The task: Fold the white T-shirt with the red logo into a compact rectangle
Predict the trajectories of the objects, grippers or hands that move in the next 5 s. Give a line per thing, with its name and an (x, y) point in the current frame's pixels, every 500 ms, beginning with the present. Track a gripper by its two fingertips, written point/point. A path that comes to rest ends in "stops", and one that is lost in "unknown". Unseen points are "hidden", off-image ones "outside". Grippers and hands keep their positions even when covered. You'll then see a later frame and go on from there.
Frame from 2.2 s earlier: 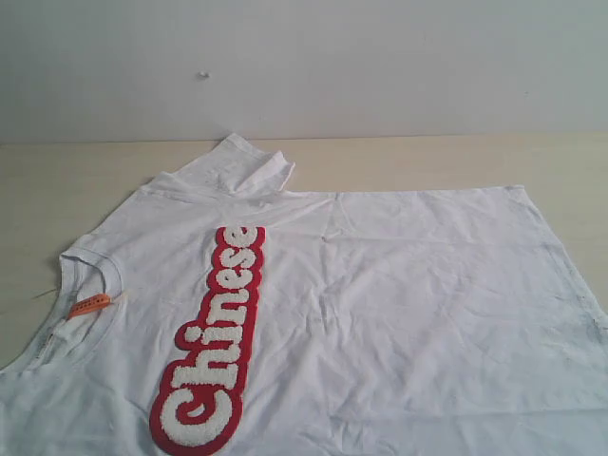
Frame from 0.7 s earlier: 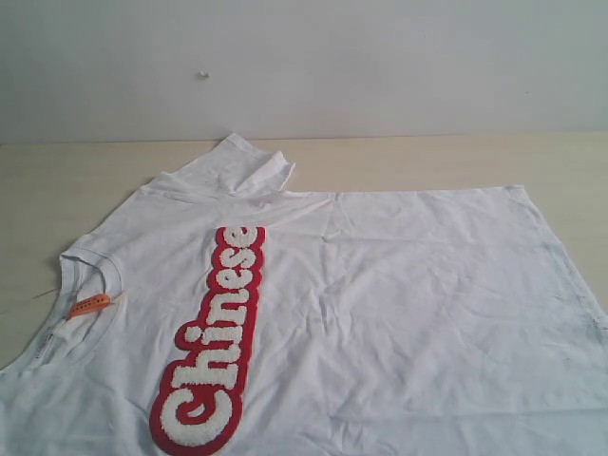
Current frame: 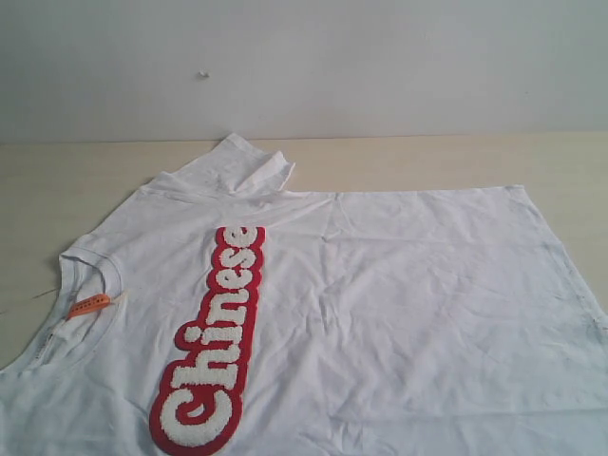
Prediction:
robot's left gripper: outside outside outside outside outside (12, 318)/(13, 319) (64, 340)/(63, 341) (95, 317)/(90, 335) (115, 283)/(92, 394) (84, 251)/(54, 334) (83, 254)/(47, 328)
robot's right gripper: outside outside outside (552, 164)/(552, 164) (553, 165)/(553, 164) (541, 242)/(541, 241) (510, 334)/(510, 334) (503, 346)/(494, 315) (523, 381)/(483, 277) (586, 380)/(544, 287) (567, 370)/(532, 282)

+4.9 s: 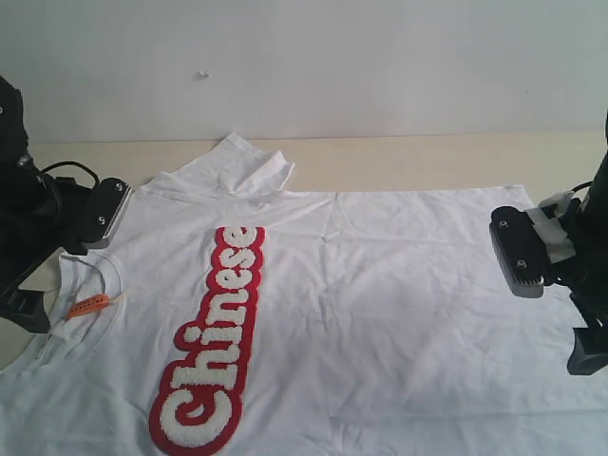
white T-shirt with red logo: (317, 321) (317, 321) (317, 321) (317, 321) (317, 321) (316, 322) (313, 325) (290, 310) (248, 265) (257, 224) (260, 248)
robot's left gripper: (81, 255)/(43, 330) (94, 243)/(64, 317) (101, 269)/(68, 341) (109, 288)/(78, 358) (110, 287)/(79, 357) (110, 287)/(79, 357) (98, 316)/(96, 319) (56, 246)/(54, 249) outside outside outside
robot's right gripper: (574, 374)/(536, 286) (555, 361)/(533, 274) (552, 371)/(521, 288) (549, 368)/(519, 286) (567, 368)/(536, 285) (581, 386)/(546, 307) (558, 343)/(557, 340) (560, 252)/(559, 250) (579, 192)/(578, 189) outside outside

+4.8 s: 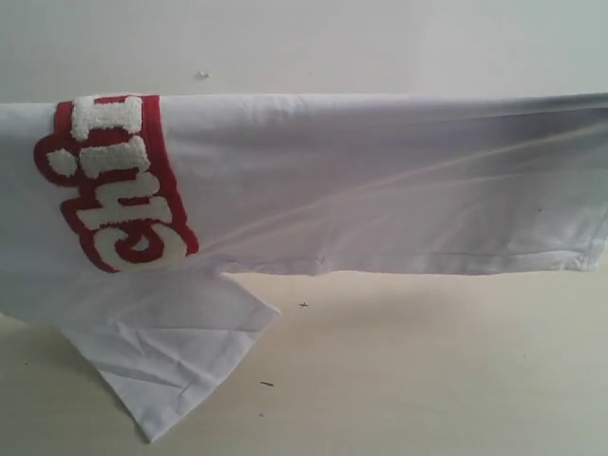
white T-shirt with red logo: (264, 209) (253, 306) (308, 394) (310, 376) (278, 348) (258, 339) (252, 336) stops
robot's left gripper: outside outside outside outside (25, 258)/(26, 260) (39, 257)/(41, 259) (40, 242)/(41, 244) (38, 240)/(43, 244) outside/(26, 210) outside outside/(9, 297)
robot's right gripper: outside outside outside (597, 301)/(597, 298) (523, 282)/(523, 280) (513, 279)/(521, 249) (503, 276)/(515, 235) (506, 237)/(506, 236) (501, 233)/(501, 233) (464, 274)/(464, 274) (482, 247)/(483, 247)

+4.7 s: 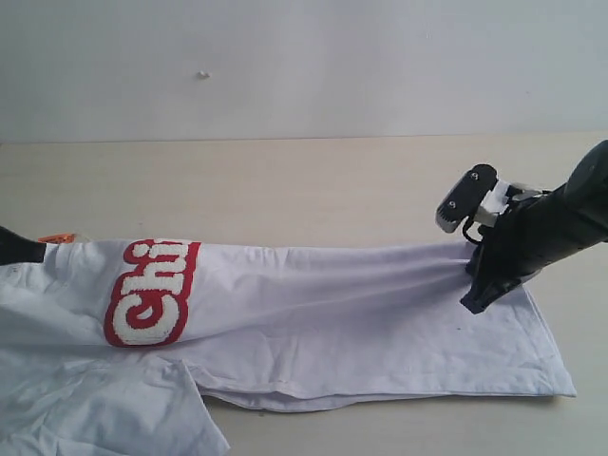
robot's left gripper: (4, 248)/(5, 248) outside/(12, 319) outside outside outside outside outside outside outside outside (119, 443)/(118, 447)
robot's right gripper: (472, 270)/(472, 270) (483, 243)/(483, 243) (477, 232)/(477, 232) (475, 235)/(476, 235) (476, 231)/(476, 231) (475, 232)/(475, 232) (473, 235)/(473, 235) stops

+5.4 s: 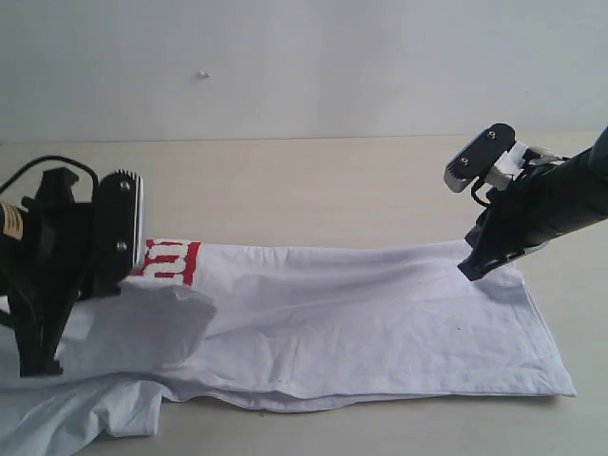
white T-shirt with red logo: (264, 329) (264, 330) (264, 330) (264, 330) (264, 330) (264, 330) (264, 330) (264, 330) (282, 317) (300, 304) (298, 301)
robot's left gripper: (114, 294)/(114, 298) (123, 208)/(131, 258) (72, 252)/(77, 300) (53, 424)/outside (64, 411)/outside (71, 426)/(71, 427) (66, 397)/outside (70, 420)/outside (85, 386)/(85, 392) (122, 296)/(122, 300) (111, 235)/(122, 271)

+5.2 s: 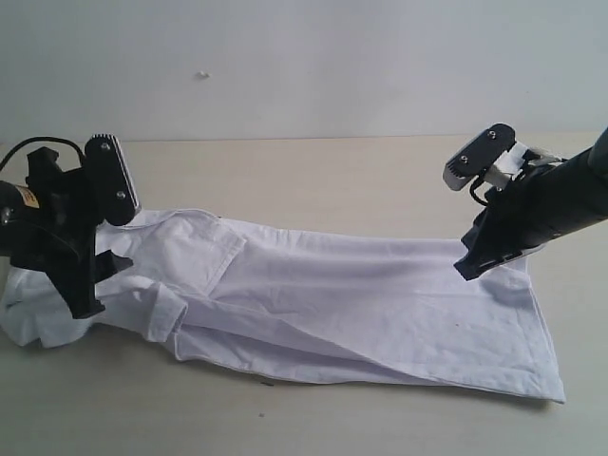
white T-shirt with red logo: (293, 302) (286, 305) (280, 311) (274, 320) (269, 329) (268, 331) (268, 331) (269, 329) (273, 327) (278, 324) (281, 322)
robot's left gripper: (110, 215)/(127, 267) (95, 255)/(104, 286) (113, 307)/(114, 311) (73, 335)/(77, 379) (75, 373)/(77, 411) outside (40, 451)/outside (52, 453)/outside (65, 405)/(65, 408) (53, 305)/(54, 308) (70, 247)/(102, 282)
robot's right gripper: (467, 244)/(467, 243) (441, 287)/(442, 287) (441, 288)/(441, 287) (440, 287)/(440, 287) (441, 281)/(441, 281) (429, 266)/(429, 266) stops

